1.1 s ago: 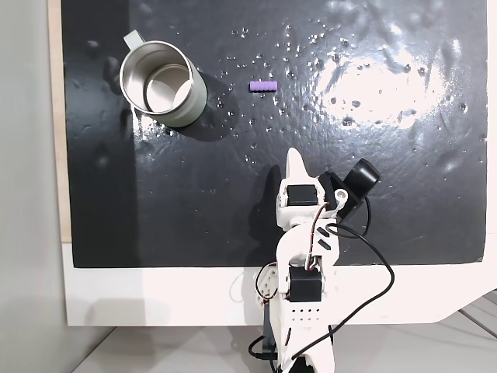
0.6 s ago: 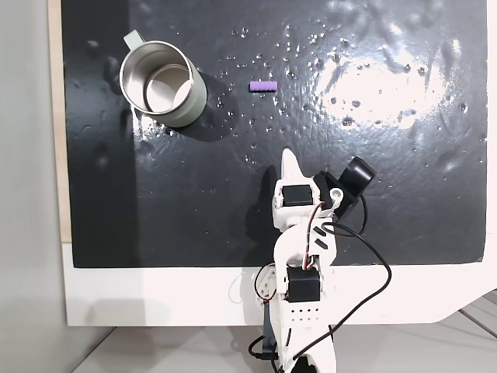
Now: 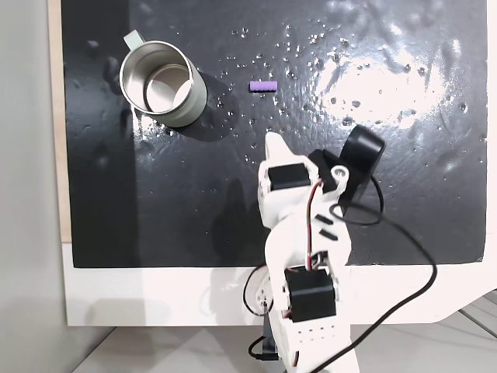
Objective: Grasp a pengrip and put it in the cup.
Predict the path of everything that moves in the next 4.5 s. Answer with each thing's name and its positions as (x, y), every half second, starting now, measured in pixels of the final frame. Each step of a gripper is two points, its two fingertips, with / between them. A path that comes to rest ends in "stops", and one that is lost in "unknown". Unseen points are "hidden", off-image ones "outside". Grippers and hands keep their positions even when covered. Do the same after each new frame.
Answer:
gripper: (272, 134)/(272, 134) (267, 100)/(268, 86) (268, 96)/(271, 67) (273, 89)/(276, 61) (269, 97)/(270, 72) (268, 99)/(268, 97) (278, 90)/(278, 88) (222, 95)/(222, 93) (153, 92)/(152, 91) (134, 78)/(133, 77)

